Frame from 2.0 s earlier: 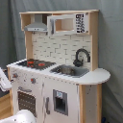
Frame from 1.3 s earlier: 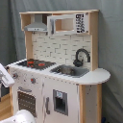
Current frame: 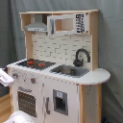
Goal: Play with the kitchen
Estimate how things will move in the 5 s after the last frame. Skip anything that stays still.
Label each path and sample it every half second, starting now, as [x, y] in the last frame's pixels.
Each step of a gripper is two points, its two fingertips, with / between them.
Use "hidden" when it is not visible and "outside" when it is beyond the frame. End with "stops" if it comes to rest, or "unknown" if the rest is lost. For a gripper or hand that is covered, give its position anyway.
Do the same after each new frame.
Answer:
gripper: [7, 70]/[15, 75] [11, 73]/[19, 77] [16, 77]/[23, 80] [21, 80]/[28, 82] [25, 79]/[33, 80] [28, 80]/[36, 81] [28, 80]/[36, 82] [31, 79]/[35, 81] [34, 80]/[34, 80] stops

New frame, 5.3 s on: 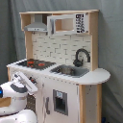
gripper: [33, 80]/[33, 80] [33, 80]/[33, 80] [33, 80]/[33, 80] [33, 81]/[33, 81] [31, 76]/[35, 86] [30, 80]/[34, 90] [28, 81]/[33, 90] [25, 78]/[31, 86] [23, 76]/[30, 84] [20, 75]/[28, 82] [17, 75]/[25, 81]

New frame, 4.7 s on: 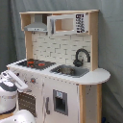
gripper: [19, 75]/[27, 81] [16, 75]/[24, 81] [14, 76]/[22, 81] [12, 78]/[20, 82] [10, 80]/[18, 83] [14, 79]/[22, 85] [17, 79]/[24, 86] [20, 79]/[27, 87] [22, 79]/[29, 88] [25, 78]/[32, 87] [28, 76]/[34, 86]

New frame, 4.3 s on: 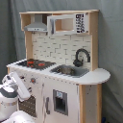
gripper: [24, 78]/[30, 88] [27, 77]/[34, 86] [29, 76]/[35, 86] [29, 76]/[34, 85] [31, 76]/[36, 86] [31, 77]/[34, 82] [33, 81]/[33, 81] stops

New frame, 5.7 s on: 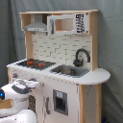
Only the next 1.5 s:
gripper: [33, 81]/[33, 81] [32, 81]/[36, 81] [31, 80]/[39, 82] [25, 76]/[34, 79]

